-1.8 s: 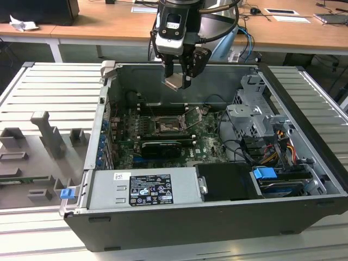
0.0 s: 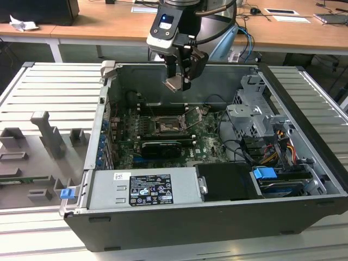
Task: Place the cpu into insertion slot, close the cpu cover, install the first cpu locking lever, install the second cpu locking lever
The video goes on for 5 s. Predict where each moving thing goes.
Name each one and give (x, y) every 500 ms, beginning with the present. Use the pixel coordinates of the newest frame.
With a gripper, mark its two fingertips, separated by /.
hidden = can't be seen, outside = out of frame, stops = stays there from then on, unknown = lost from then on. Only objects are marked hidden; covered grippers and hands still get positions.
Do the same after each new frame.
silver square CPU: (176, 83) (176, 84) (176, 85) (176, 86) (176, 86) (176, 87) (176, 88) (176, 89) stops
gripper: (184, 93)/(172, 83) (184, 94)/(172, 84) (184, 94)/(173, 84) (184, 95)/(173, 85) (183, 96)/(174, 85) (183, 97)/(175, 85) (183, 97)/(176, 86) (183, 99)/(176, 87) (182, 100)/(177, 88) stops

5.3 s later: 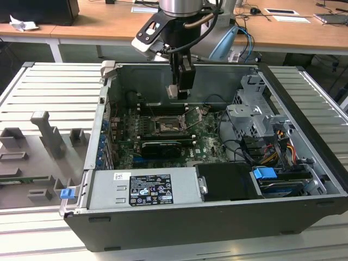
silver square CPU: (176, 91) (176, 92) (176, 93) (176, 94) (176, 95) (176, 96) (176, 98) (176, 100) (176, 102) (175, 104) (175, 106)
gripper: (182, 102)/(177, 90) (181, 103)/(177, 90) (181, 103)/(177, 91) (181, 104)/(177, 92) (181, 105)/(178, 93) (180, 107)/(178, 95) (180, 110)/(178, 97) (180, 111)/(177, 99) (180, 112)/(177, 100) (180, 114)/(177, 102) (179, 116)/(177, 104)

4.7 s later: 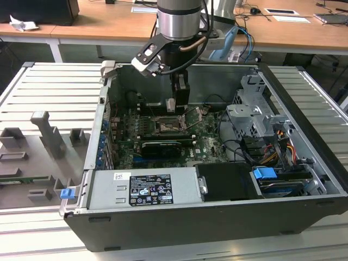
silver square CPU: (175, 105) (175, 107) (175, 108) (175, 109) (175, 110) (175, 111) (174, 112) (174, 113) (174, 115) stops
gripper: (179, 115)/(177, 103) (179, 117)/(177, 105) (179, 118)/(177, 106) (179, 119)/(176, 107) (179, 120)/(176, 108) (179, 121)/(176, 109) (178, 122)/(176, 110) (178, 123)/(176, 111) (178, 124)/(175, 112) (177, 123)/(175, 111) (176, 126)/(174, 114)

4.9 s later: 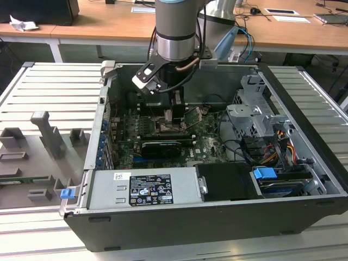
silver square CPU: (173, 116) (173, 118) (172, 119) (172, 121) (172, 121) (171, 121) (171, 121) (170, 121) stops
gripper: (176, 125)/(175, 114) (176, 128)/(174, 116) (175, 129)/(173, 117) (175, 130)/(173, 118) (175, 130)/(173, 119) (174, 129)/(173, 118) (174, 130)/(172, 118) (173, 130)/(171, 119) (172, 132)/(170, 120) stops

